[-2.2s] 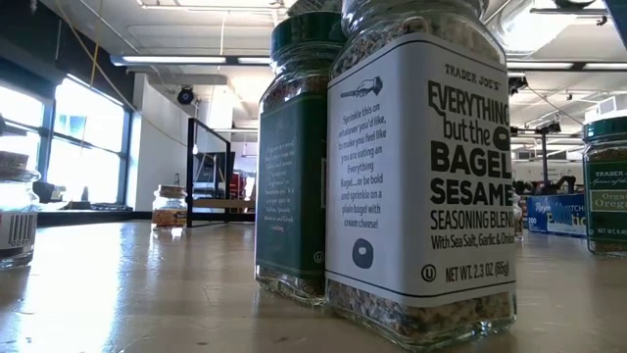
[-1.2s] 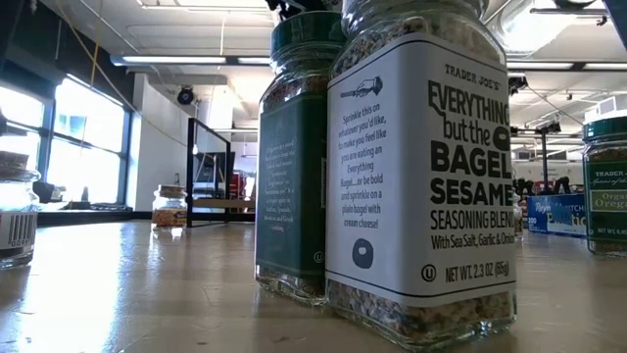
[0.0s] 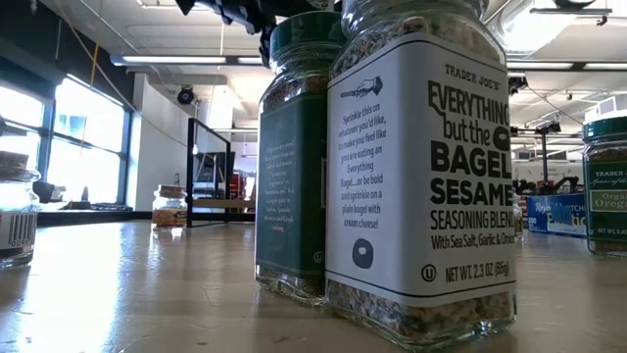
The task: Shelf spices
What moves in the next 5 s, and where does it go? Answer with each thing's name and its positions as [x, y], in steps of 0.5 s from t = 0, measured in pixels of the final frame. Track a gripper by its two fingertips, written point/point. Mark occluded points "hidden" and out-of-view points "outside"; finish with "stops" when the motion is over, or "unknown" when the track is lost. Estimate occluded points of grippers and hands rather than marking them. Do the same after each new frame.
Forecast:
robot's left gripper: [321, 43]/[321, 21] [323, 41]/[324, 20] [309, 68]/[312, 41] [255, 86]/[262, 61] [251, 83]/[260, 57] stops
robot's right gripper: outside/[324, 13] outside/[319, 11] outside/[324, 16] [334, 100]/[336, 108] [346, 137]/[349, 143] [351, 145]/[355, 148] [356, 149]/[361, 151] [358, 132]/[363, 133] [395, 103]/[396, 110] [404, 126]/[404, 126] [404, 139]/[404, 139]

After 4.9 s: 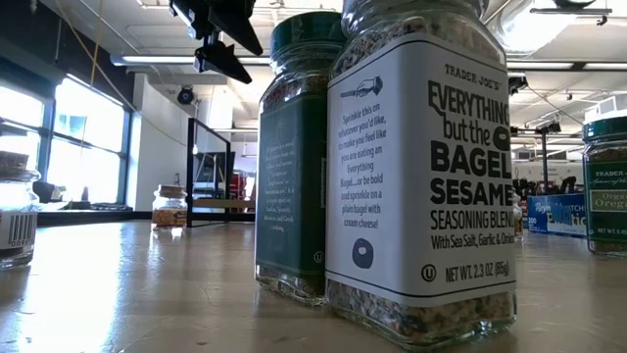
robot's left gripper: [251, 82]/[261, 56] [251, 82]/[261, 56] [251, 82]/[261, 56] [251, 82]/[261, 57] [253, 80]/[264, 54] [323, 116]/[327, 108] [350, 172]/[350, 172] [357, 174]/[357, 174] [354, 169]/[354, 169] [306, 100]/[306, 100] [229, 37]/[229, 37]
robot's right gripper: [403, 133]/[403, 133] [395, 143]/[395, 143] [386, 123]/[386, 123] [399, 137]/[399, 137] [399, 134]/[399, 134] [414, 57]/[414, 57] [454, 7]/[454, 7] [464, 10]/[464, 10] [464, 9]/[464, 9] [471, 17]/[471, 17] outside

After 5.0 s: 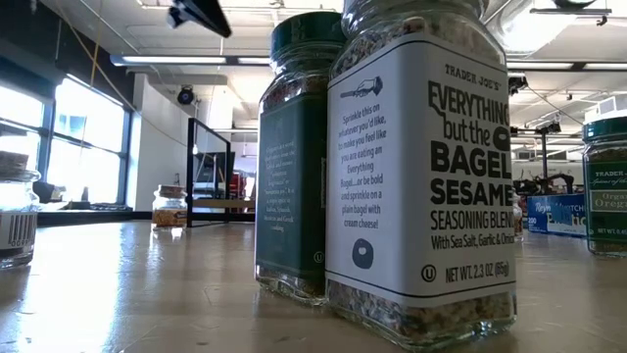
white-label bagel seasoning jar: [421, 162] [421, 162] [421, 162] [421, 162] [421, 162] [421, 162] [404, 158] [443, 104] [403, 56] [370, 105] [365, 155]
green oregano jar: [309, 162] [309, 162] [309, 162] [309, 162] [309, 162] [295, 160] [284, 162] [278, 164] stops
robot's left gripper: [229, 37]/[229, 37] [191, 44]/[191, 44] [180, 47]/[180, 47] [180, 47]/[180, 47] [180, 47]/[180, 47] [180, 47]/[180, 47] [180, 47]/[180, 47] [180, 47]/[180, 47] [191, 41]/[191, 41] [195, 42]/[195, 42] [201, 39]/[201, 39]
robot's right gripper: outside outside outside outside/[416, 18] outside/[402, 72] [452, 18]/[407, 114] [398, 63]/[383, 131] [383, 52]/[386, 102] [380, 18]/[387, 44] [349, 87]/[354, 96] [351, 137]/[354, 140]

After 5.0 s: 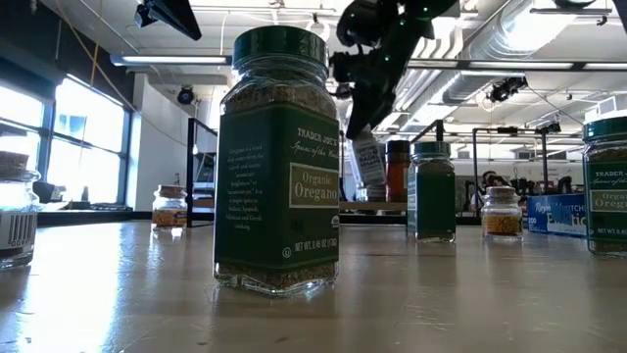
white-label bagel seasoning jar: [365, 155] [368, 163] [370, 166] [373, 167] [376, 168] stops
robot's left gripper: [201, 39]/[201, 39] [203, 39]/[203, 39] [203, 39]/[203, 39] [203, 39]/[203, 39] [203, 39]/[203, 39] [206, 37]/[206, 37] [210, 41]/[210, 41] [270, 77]/[270, 77] [250, 51]/[250, 51] [241, 51]/[241, 51] [241, 51]/[241, 51]
robot's right gripper: [351, 137]/[354, 140] [353, 144]/[359, 146] [355, 145]/[363, 148] [361, 148]/[368, 150] [364, 147]/[373, 151] [364, 126]/[376, 130] [376, 69]/[389, 79] [387, 56]/[401, 69] [371, 124]/[372, 125] [370, 146]/[370, 146] [364, 143]/[364, 143]

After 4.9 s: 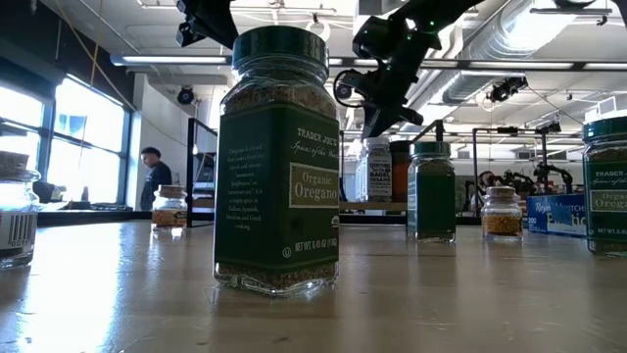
green oregano jar: [431, 192] [431, 192] [431, 192] [431, 192] [431, 192] [431, 192] [431, 192] [422, 188] [375, 168] [329, 147] [334, 170]
robot's left gripper: [241, 51]/[241, 51] [234, 49]/[234, 49] [105, 27]/[100, 17] outside [44, 118]/[4, 97] [27, 116]/outside [16, 114]/outside [7, 111]/outside [6, 110]/outside outside outside
robot's right gripper: [366, 144]/[366, 144] [371, 103]/[371, 103] [373, 63]/[373, 63] [381, 73]/[381, 73] [423, 46]/[417, 60] [420, 114]/[455, 133] [399, 153]/[452, 159] [414, 160]/[447, 162] [332, 69]/[349, 87] [339, 123]/[344, 128] [348, 155]/[348, 157]

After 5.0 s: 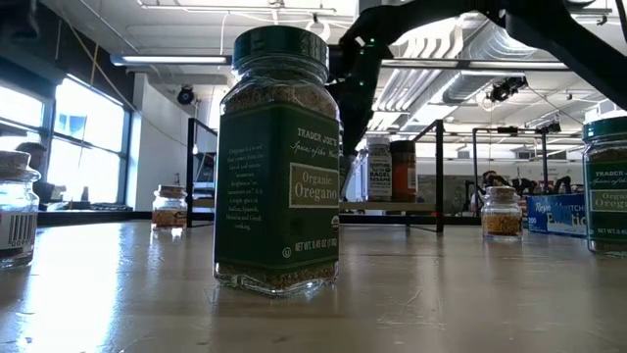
green oregano jar: [334, 170] [336, 174] [335, 176] [339, 190] [339, 190] [339, 190] [339, 190] [338, 190] [334, 190] hidden hidden
robot's left gripper: outside outside [108, 0]/outside [154, 3]/outside [291, 77]/[294, 65] [320, 162]/[323, 159] [335, 170]/[328, 176] [329, 190]/[324, 194] [313, 186]/[312, 184] [317, 69]/[318, 57] [329, 9]/outside
robot's right gripper: [348, 155]/[348, 157] [352, 157]/[353, 156] [345, 150]/[345, 150] [332, 106]/[333, 108] [363, 5]/[365, 12] outside/[397, 5] [392, 4]/[397, 11] outside outside outside outside/[342, 3]

